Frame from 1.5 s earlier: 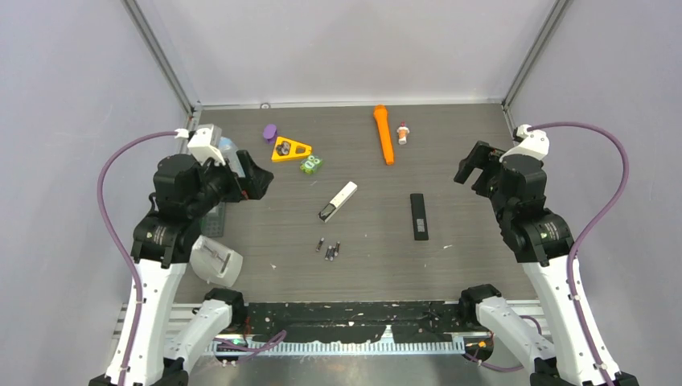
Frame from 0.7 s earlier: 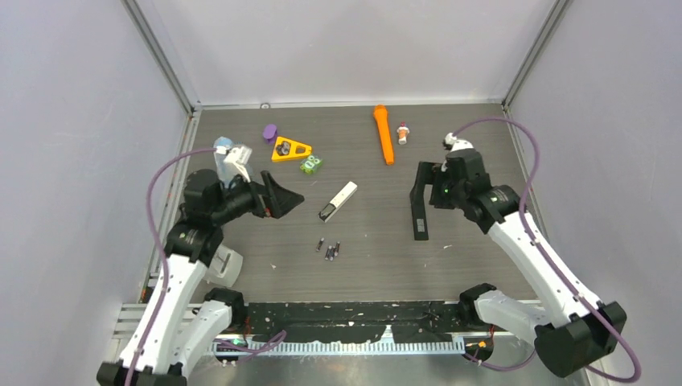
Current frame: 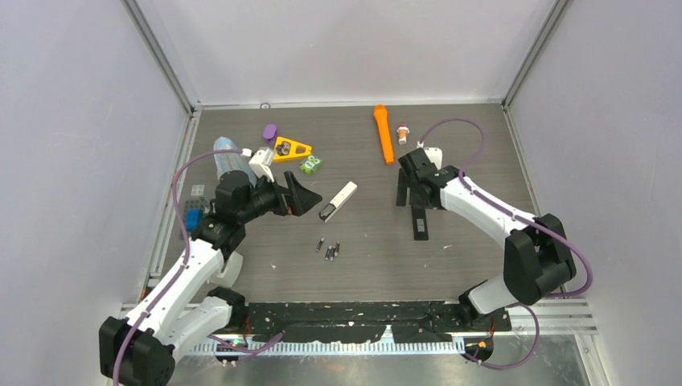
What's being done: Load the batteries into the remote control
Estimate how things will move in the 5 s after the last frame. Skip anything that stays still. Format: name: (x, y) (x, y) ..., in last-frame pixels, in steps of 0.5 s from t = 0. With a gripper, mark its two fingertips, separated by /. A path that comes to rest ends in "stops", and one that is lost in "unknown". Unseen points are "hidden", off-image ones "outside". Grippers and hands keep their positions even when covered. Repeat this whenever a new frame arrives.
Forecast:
black remote control: (419, 216) (418, 216) (417, 216) (392, 204) (354, 188) (350, 186) (350, 185) (354, 180) (349, 183) (338, 195) (345, 205)
black battery cover: (418, 204) hidden hidden hidden (361, 175) (358, 172) (361, 170) (369, 168) (366, 172) (359, 186) (366, 199)
robot's left gripper: (299, 194)/(321, 196) (299, 196)/(320, 198) (294, 195)/(317, 197) (313, 204)/(332, 210) (331, 200)/(352, 216) (333, 183)/(352, 192) (338, 185)/(354, 193) (349, 192)/(351, 194) (337, 191)/(340, 193) (323, 203)/(325, 205) (325, 217)/(326, 217)
robot's right gripper: (407, 202)/(437, 205) (408, 225)/(436, 226) (411, 224)/(425, 226) (380, 199)/(391, 205) (348, 191)/(351, 201) (345, 183)/(346, 195) (346, 182)/(348, 195) (349, 179)/(351, 191) (362, 181)/(371, 194) (362, 199)/(378, 189) (360, 199)/(360, 193)

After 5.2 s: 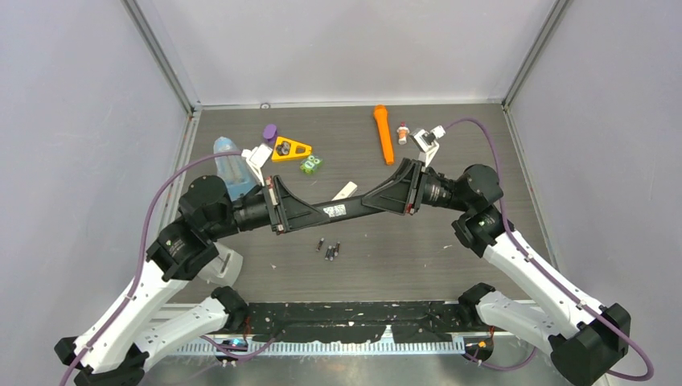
black remote control: (347, 208) (341, 212) (336, 201) (331, 191) (329, 186) (332, 188) (335, 189) (332, 188) stops
black battery cover: (369, 203) (365, 211) (357, 207) (352, 200) (348, 198) (350, 199) (351, 200) (349, 200) stops
robot's left gripper: (327, 215)/(328, 214) (323, 203)/(326, 201) (319, 187)/(321, 187) (320, 186)/(323, 185) (326, 180)/(326, 179) (330, 178)/(332, 178) (332, 183)/(333, 182) (325, 180)/(326, 179) stops
robot's right gripper: (363, 201)/(361, 197) (357, 206)/(356, 205) (349, 199)/(348, 200) (348, 191)/(348, 192) (345, 192)/(344, 194) (352, 199)/(354, 207) (342, 195)/(344, 203) (347, 201)/(347, 206) (348, 202)/(349, 205) (346, 203)/(349, 210) (348, 207)/(349, 209)

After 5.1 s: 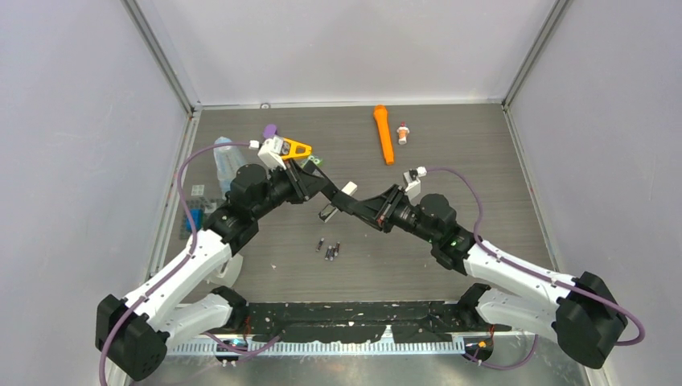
black remote control: (326, 186) (318, 197) (318, 213) (320, 218) (324, 220) (320, 218) (317, 216) (287, 213) (257, 213) (248, 215) (245, 217)
black battery cover: (344, 202) (379, 202) (389, 234) stops
robot's left gripper: (323, 180)/(326, 180) (317, 192)/(320, 193) (319, 209)/(321, 211) (320, 211)/(322, 213) (327, 217)/(328, 219) (325, 217)/(325, 222) (323, 213)/(323, 214) (285, 201)/(288, 201) (253, 204)/(257, 204) (247, 207)/(250, 207) (241, 207)/(244, 206)
robot's right gripper: (350, 206)/(351, 208) (381, 207)/(383, 209) (389, 231)/(407, 241) (365, 224)/(379, 216) (335, 252)/(340, 232) (328, 246)/(328, 244) (322, 247)/(322, 245) (326, 230)/(339, 222) (308, 230)/(317, 230) (313, 237)/(325, 238) (312, 237)/(323, 239)

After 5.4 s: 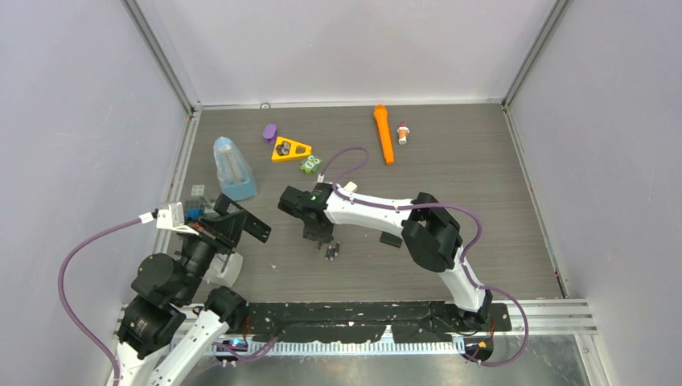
black remote control: (242, 219) (247, 220) (254, 222) (279, 223) (314, 210) stops
small dark battery: (320, 244) (321, 243) (327, 239) hidden (353, 219) (330, 224) (327, 227) (326, 229) (325, 231) hidden hidden
robot's left gripper: (241, 209)/(244, 209) (245, 211)/(248, 211) (245, 212)/(248, 212) (279, 214)/(282, 214) (317, 200)/(319, 200) (325, 200)/(325, 201) (324, 204)/(324, 204) (323, 203)/(324, 203) stops
robot's right gripper: (316, 238)/(324, 240) (319, 241)/(328, 243) (323, 243)/(325, 243) (336, 212)/(338, 212) (353, 210)/(354, 209) (325, 223)/(326, 220) (326, 221)/(328, 219) (325, 226)/(327, 223) (320, 231)/(323, 228) (318, 233)/(324, 226) (318, 227)/(324, 221)

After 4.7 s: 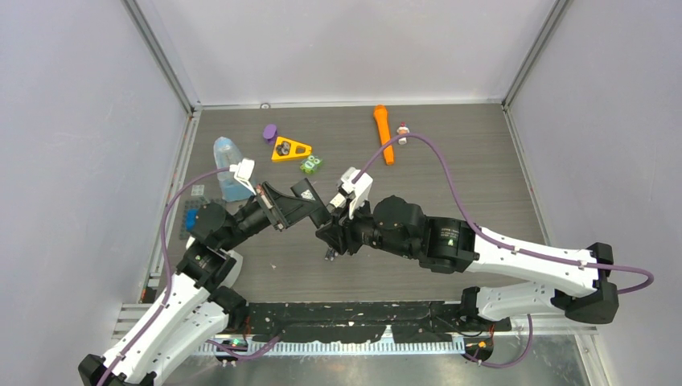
robot's right gripper: (318, 231)/(325, 223) (320, 226)/(323, 222) (323, 224)/(326, 221) (322, 224)/(328, 219) (322, 222)/(332, 212) (325, 221)/(350, 205) (320, 226)/(339, 230) (315, 221)/(330, 232) (318, 218)/(328, 229) stops

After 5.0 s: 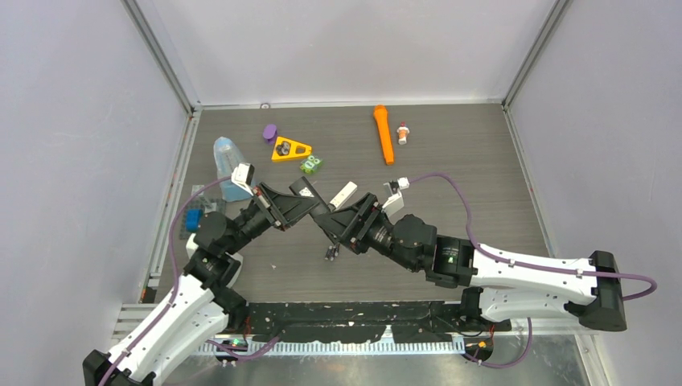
black remote control: (317, 210) (306, 216) (285, 227) (275, 226) (274, 226) (278, 227) (280, 227) (287, 228) (307, 230) (313, 233) (315, 239)
small dark battery: hidden (318, 231) (296, 241) (285, 240) (283, 239) (287, 241) (288, 241) (294, 244) (312, 247) (318, 250) (322, 255)
robot's left gripper: (318, 198)/(317, 198) (306, 205)/(306, 204) (281, 217)/(283, 216) (265, 216)/(268, 215) (276, 218)/(279, 218) (279, 219)/(282, 219) (279, 219)/(283, 218) (285, 220)/(288, 219) (314, 221)/(315, 220) (315, 224)/(316, 223) (317, 230)/(318, 228)
robot's right gripper: (316, 218)/(325, 228) (346, 220)/(358, 230) (333, 228)/(348, 230) (332, 243)/(339, 243) (337, 248)/(344, 247) (335, 248)/(341, 247) (339, 250)/(345, 249) (345, 251)/(347, 251) (333, 244)/(334, 243) (327, 251)/(329, 250) (326, 252)/(333, 248)

